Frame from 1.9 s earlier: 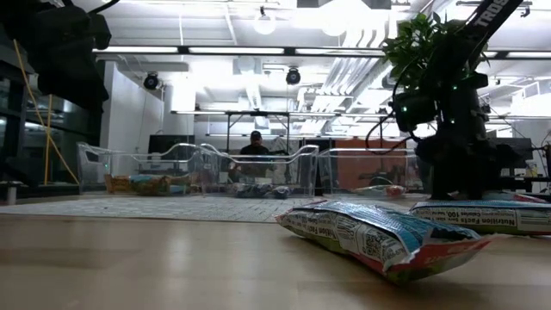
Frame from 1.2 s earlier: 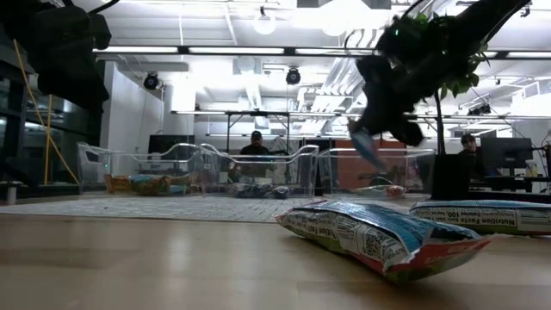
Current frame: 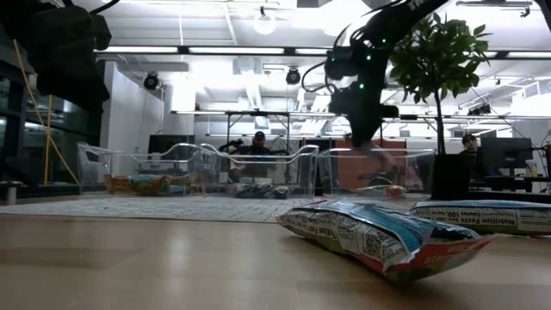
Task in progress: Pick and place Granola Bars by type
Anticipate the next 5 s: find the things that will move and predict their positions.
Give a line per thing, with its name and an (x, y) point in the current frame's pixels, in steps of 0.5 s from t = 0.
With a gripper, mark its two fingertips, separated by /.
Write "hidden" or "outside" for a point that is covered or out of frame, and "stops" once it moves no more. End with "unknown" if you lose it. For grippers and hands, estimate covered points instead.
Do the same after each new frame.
red and light blue granola bar: (372, 153) (354, 190) stops
blue, green and red granola bar: (489, 217) (489, 217) (489, 217) (489, 217) (489, 217) (489, 217) (489, 217) (489, 217) (489, 217) (487, 215) (459, 164)
robot's right gripper: (357, 149)/(361, 149) (335, 135)/(343, 137) (322, 97)/(327, 109) (453, 131)/(450, 142) (505, 152)/(490, 175) (509, 175)/(487, 196) (532, 223)/(503, 231) (502, 232)/(485, 233) (502, 254)/(487, 249) (509, 255)/(499, 253) (458, 177)/(456, 185)

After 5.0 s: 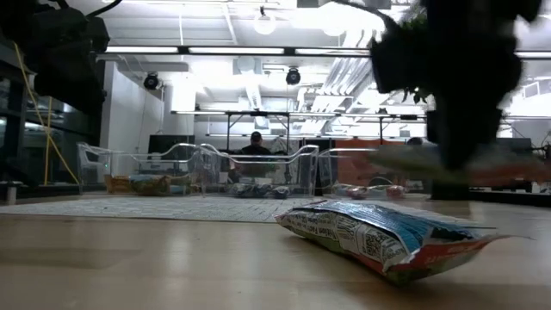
blue, green and red granola bar: (459, 164) hidden hidden hidden (295, 73) (339, 137) (365, 157) (374, 187) stops
robot's right gripper: (458, 177)/(456, 185) outside outside outside (289, 68)/(290, 75) (333, 140)/(338, 143) (351, 154)/(358, 157) (320, 122)/(329, 131) (293, 22)/(295, 48) outside outside/(358, 18)

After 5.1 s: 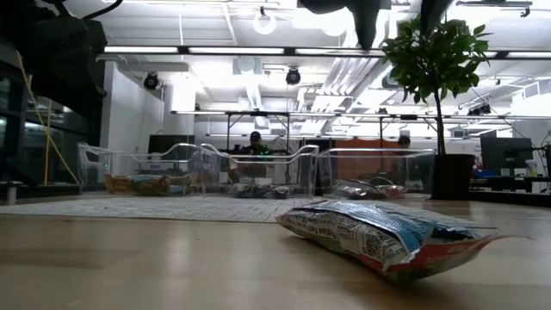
blue, green and red granola bar: (382, 239) (382, 239) (382, 239) (366, 237) (334, 228) (292, 215) (244, 162) (194, 82) (257, 95) (333, 121) (375, 156)
robot's left gripper: (97, 117)/(102, 108) (97, 117)/(103, 108) (97, 118)/(104, 107) (94, 124)/(103, 115) (95, 128)/(104, 119) (95, 128)/(104, 119) (96, 128)/(105, 119) (98, 126)/(108, 117) (98, 127)/(107, 117) (101, 125)/(110, 117) (104, 126)/(114, 119)
robot's right gripper: (421, 28)/(368, 43) (372, 125)/(322, 112) (405, 173)/(345, 148) (392, 208)/(335, 179) (354, 240)/(301, 212) (325, 231)/(295, 215) (237, 150)/(222, 140) (177, 54)/(176, 60) (249, 101)/(250, 105) (334, 117)/(337, 117) (375, 165)/(379, 165)

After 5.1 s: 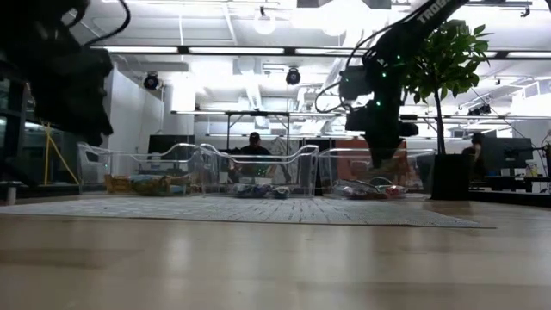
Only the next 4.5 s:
blue, green and red granola bar: (382, 164) (368, 162) (364, 173) (360, 183) stops
robot's left gripper: (104, 137)/(113, 130) (127, 137)/(128, 115) (133, 132)/(127, 124) (133, 132)/(130, 125) (144, 112)/(140, 105) (147, 108)/(147, 98) (150, 95)/(150, 80) (148, 103)/(139, 89) (123, 99)/(85, 83) (123, 99)/(86, 83)
robot's right gripper: (376, 169)/(380, 169) (362, 158)/(367, 158) (357, 154)/(363, 156) (332, 87)/(340, 96) (370, 3)/(370, 4) outside outside (449, 34)/(449, 34) (435, 46)/(435, 46) (429, 52)/(429, 52)

